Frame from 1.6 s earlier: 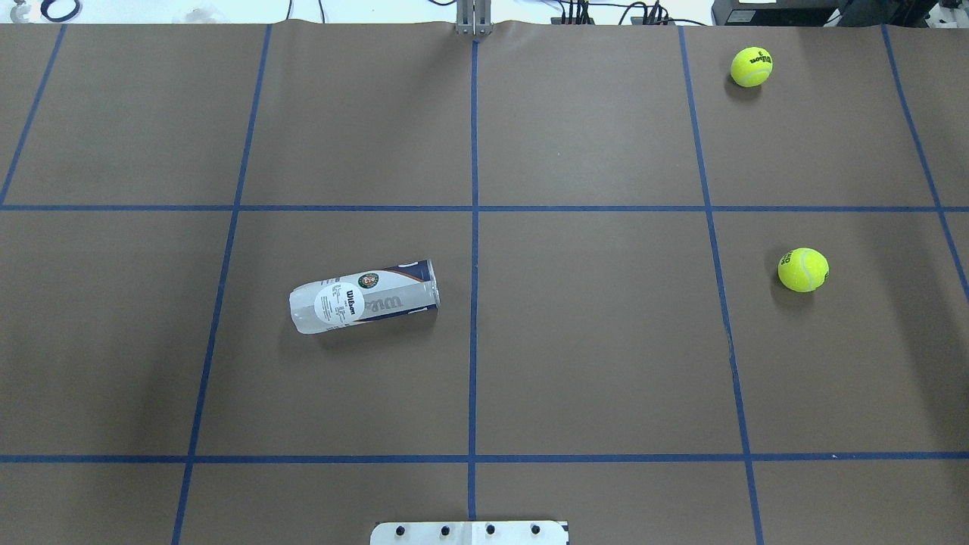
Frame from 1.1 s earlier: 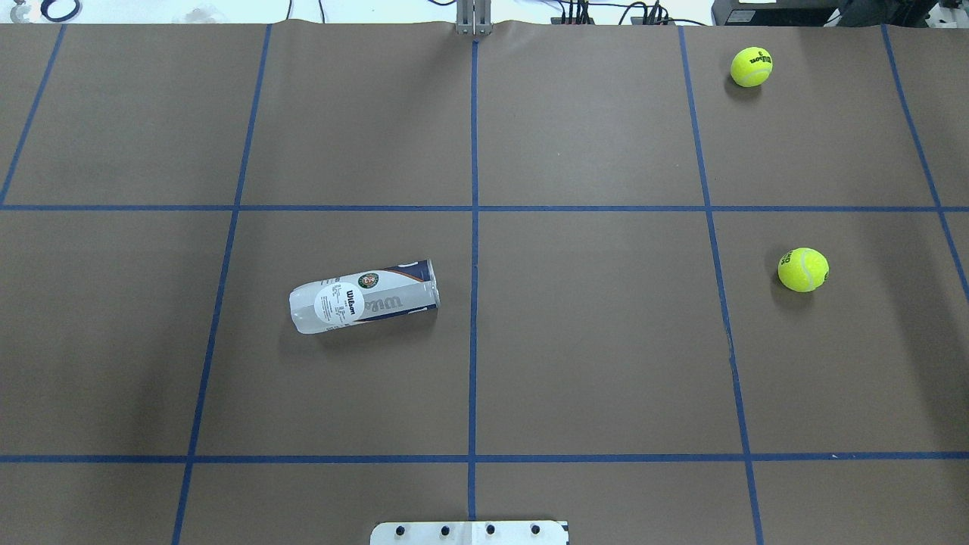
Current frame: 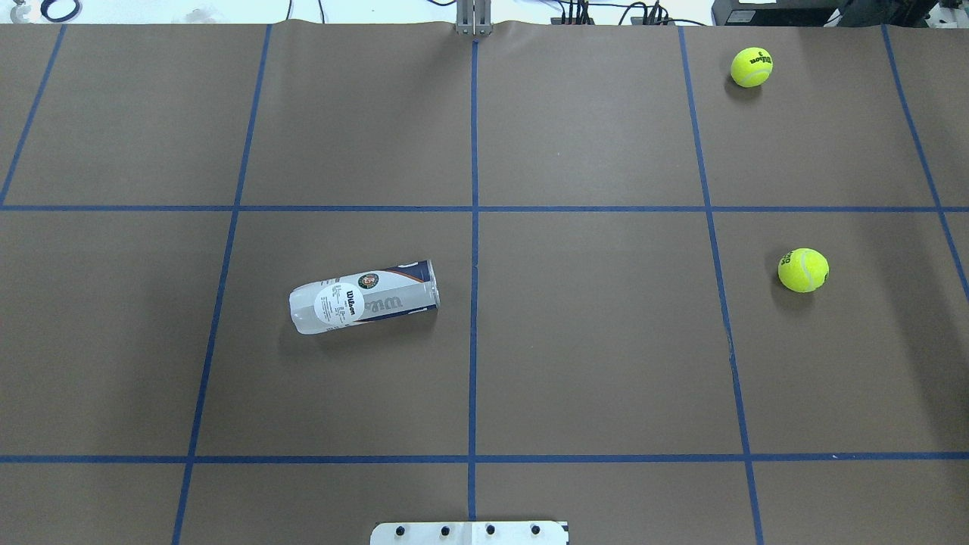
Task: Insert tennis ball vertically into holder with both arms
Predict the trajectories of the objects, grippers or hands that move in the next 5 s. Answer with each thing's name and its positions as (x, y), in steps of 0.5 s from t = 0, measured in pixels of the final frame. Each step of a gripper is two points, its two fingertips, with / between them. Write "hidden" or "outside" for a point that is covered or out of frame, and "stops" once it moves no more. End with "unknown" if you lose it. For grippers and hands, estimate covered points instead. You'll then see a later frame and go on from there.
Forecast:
clear tennis ball can: (365, 297) (365, 297) (365, 297) (365, 297) (365, 297) (365, 297) (365, 297) (365, 297) (365, 297) (367, 291) (371, 277)
robot's left gripper: outside (155, 76)/(190, 115) (317, 128)/(348, 174) (383, 198)/(403, 252) (416, 226)/(431, 281) (422, 234)/(436, 287) (427, 243)/(440, 296) (428, 251)/(440, 304) (428, 256)/(440, 308) stops

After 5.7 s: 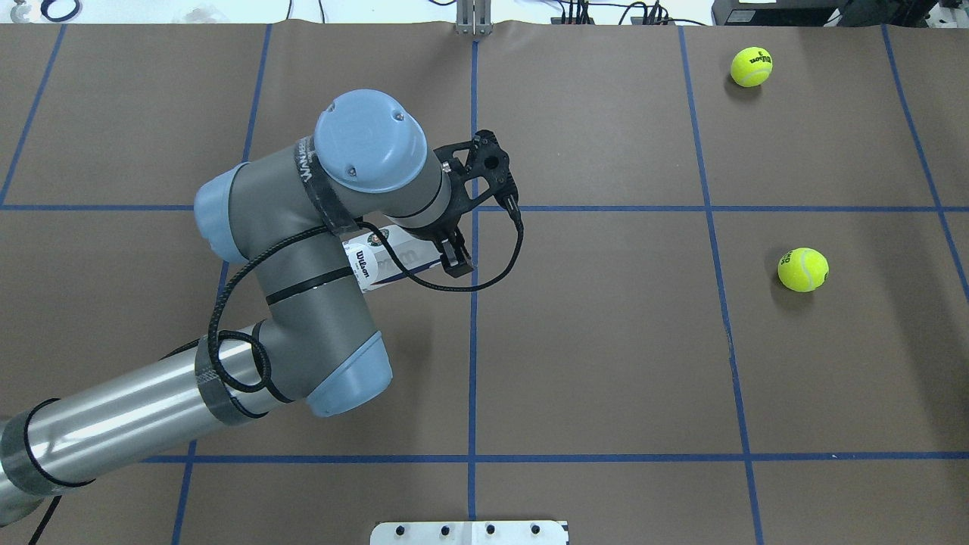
clear tennis ball can: (377, 257) (420, 217) (437, 178) (436, 197) (440, 219) (439, 226) (436, 229) (435, 231) stops
robot's left gripper: (445, 210)/(463, 257) (470, 128)/(508, 171) (429, 102)/(471, 137) (409, 141)/(446, 170) (419, 168)/(455, 203) (422, 176)/(458, 212) (420, 179)/(457, 215) (419, 181)/(456, 219) (416, 179)/(460, 223) (421, 151)/(468, 198) (331, 112)/(385, 161)

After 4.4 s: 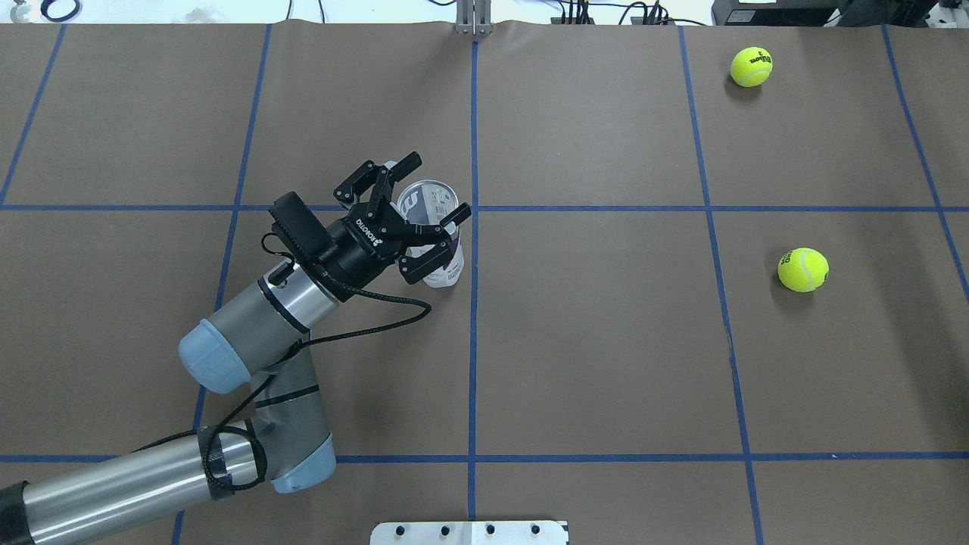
yellow tennis ball: (802, 269) (802, 269) (802, 269) (802, 269) (802, 269) (802, 269) (802, 269) (802, 269) (802, 269) (800, 265) (796, 235)
robot's left gripper: (421, 156)/(468, 203) (347, 113)/(400, 162) (255, 156)/(301, 198) (269, 234)/(306, 270) (272, 241)/(308, 277) (272, 242)/(309, 278) (271, 243)/(308, 278) (270, 244)/(307, 279) (270, 244)/(307, 279) (272, 244)/(309, 279) (292, 239)/(329, 274)
robot's right gripper: outside outside outside outside (880, 218)/(937, 219) (791, 240)/(845, 239) (777, 249)/(830, 246) (778, 259)/(830, 255) (775, 267)/(827, 263) (780, 269)/(820, 266) (784, 232)/(821, 231)

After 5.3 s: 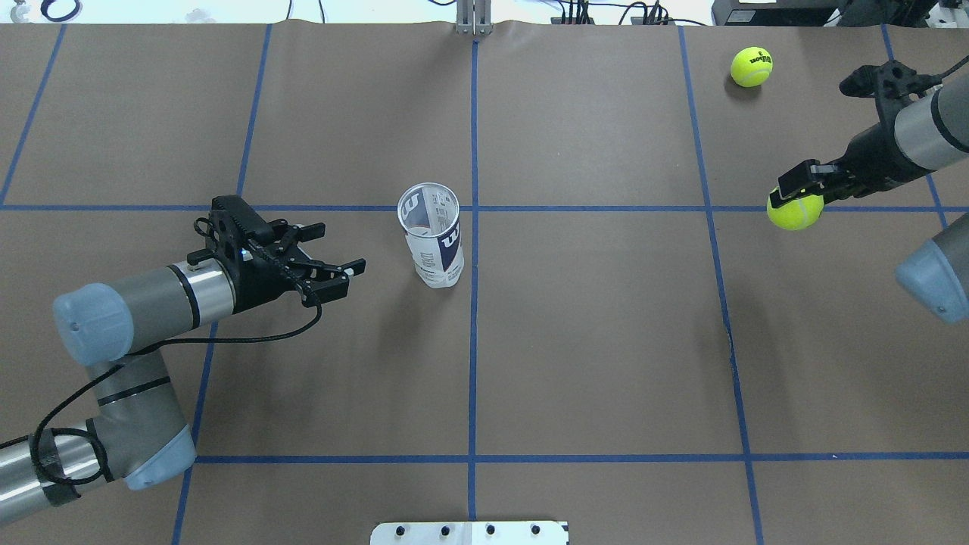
yellow tennis ball: (795, 206) (761, 173) (734, 167) (710, 167) (708, 168) (707, 168) (701, 168) (680, 168) (658, 168) (591, 178) (505, 192)
robot's left gripper: (326, 230)/(363, 264) (344, 228)/(382, 263) (370, 250)/(410, 286) (401, 243)/(442, 277) (404, 238)/(446, 272) (409, 237)/(451, 271) (415, 233)/(457, 267) (427, 229)/(469, 262) (429, 226)/(468, 256) stops
robot's right gripper: (773, 202)/(810, 202) (742, 170)/(779, 171) (706, 162)/(744, 164) (687, 163)/(726, 166) (686, 163)/(724, 167) (685, 164)/(724, 167) (685, 164)/(723, 167) (682, 162)/(721, 165) (653, 159)/(693, 163) (545, 174)/(588, 182) (467, 192)/(514, 200)

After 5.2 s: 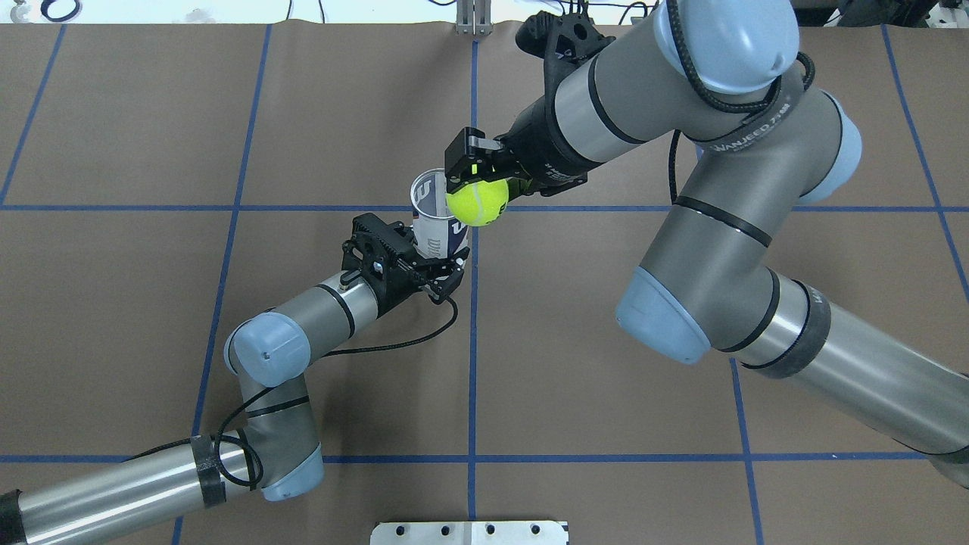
yellow tennis ball: (477, 197) (458, 174) (448, 165) (438, 167) (434, 176) (439, 224) (441, 244) (440, 251) (439, 253) stops
robot's left gripper: (436, 227)/(466, 251) (436, 227)/(466, 251) (436, 227)/(466, 251) (436, 227)/(467, 251) (436, 227)/(467, 251) (436, 226)/(467, 250) (435, 224)/(466, 248) (430, 220)/(467, 249) (424, 215)/(466, 247) stops
robot's right gripper: (453, 187)/(500, 196) (432, 164)/(480, 173) (423, 153)/(470, 162) (413, 159)/(461, 167) (410, 170)/(457, 177) (401, 165)/(467, 176) (401, 162)/(468, 173) (404, 154)/(472, 167) (422, 139)/(488, 152) (489, 117)/(552, 127) (587, 83)/(645, 86)

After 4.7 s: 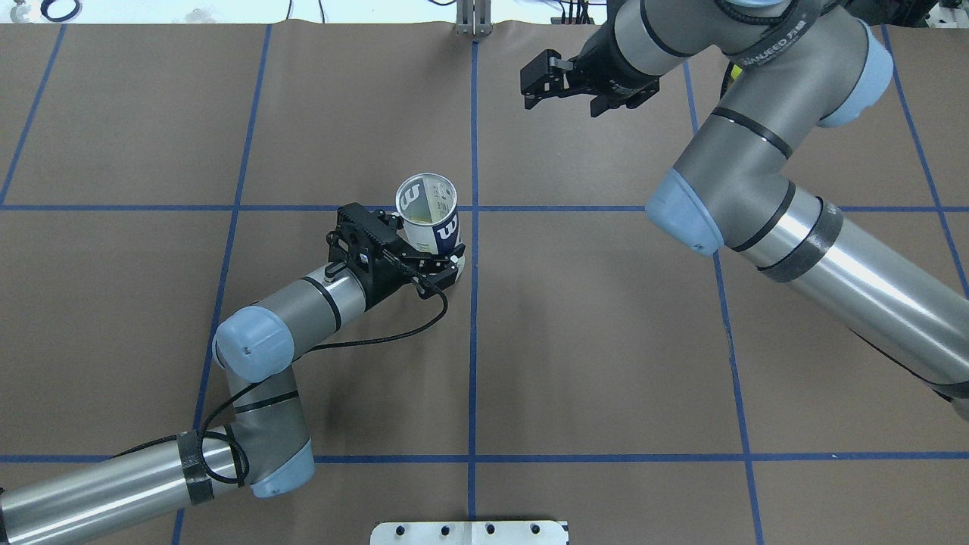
clear tennis ball can: (431, 229) (433, 231) (422, 229) (419, 227) (419, 227) (417, 225) (413, 224) (411, 223) (415, 225) (420, 227) (433, 231)
robot's left gripper: (419, 214)/(462, 247) (421, 217)/(463, 250) (411, 222)/(453, 255) (408, 223)/(450, 256) (408, 223)/(450, 256) (404, 223)/(446, 256) (402, 222)/(445, 255) (400, 221)/(443, 254) (401, 220)/(443, 253) (405, 222)/(447, 256) (417, 222)/(460, 256)
robot's right gripper: (532, 104)/(592, 111) (636, 67)/(691, 66) (706, 58)/(758, 48) (750, 68)/(799, 49) (745, 62)/(794, 40) (732, 71)/(779, 48) (735, 79)/(782, 56) (737, 76)/(776, 57) (732, 39)/(764, 25) outside outside

